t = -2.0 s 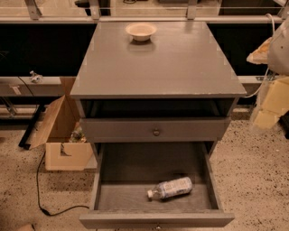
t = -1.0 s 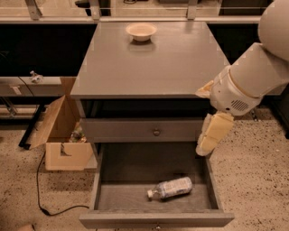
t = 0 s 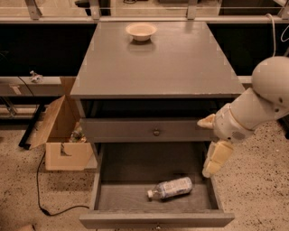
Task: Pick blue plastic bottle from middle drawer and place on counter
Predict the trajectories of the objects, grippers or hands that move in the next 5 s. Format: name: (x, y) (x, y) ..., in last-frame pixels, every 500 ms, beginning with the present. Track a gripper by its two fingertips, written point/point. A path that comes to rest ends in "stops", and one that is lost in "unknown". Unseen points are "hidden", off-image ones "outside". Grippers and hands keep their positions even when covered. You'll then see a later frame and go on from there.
blue plastic bottle: (172, 188) (172, 188) (172, 188) (172, 188) (172, 188) (172, 188) (172, 188) (172, 189) (173, 190) (192, 182) (202, 176)
robot gripper: (197, 123)/(205, 176) (193, 144)/(200, 192) (187, 152)/(191, 197) (182, 154)/(186, 197) (177, 154)/(183, 195) (174, 158)/(179, 198) (170, 162)/(175, 200) (170, 173)/(174, 201) (173, 180)/(174, 199) (192, 171)/(192, 191) (201, 165)/(202, 185)

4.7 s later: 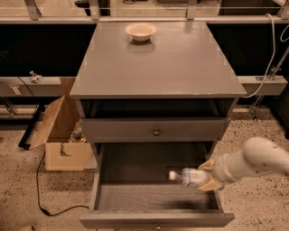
blue plastic bottle: (198, 179) (204, 174) (210, 169) (226, 144) (242, 118) (233, 105) (225, 92) (214, 77) (201, 62) (192, 57) (185, 57)
robot gripper: (198, 168)/(199, 188) (203, 163)/(204, 184) (208, 158)/(210, 180) (221, 132)/(224, 157) (234, 105)/(239, 134) (228, 92)/(231, 120) (221, 79)/(223, 106) (213, 63)/(212, 89) (201, 50)/(197, 72) (194, 46)/(189, 65) (190, 43)/(182, 65)

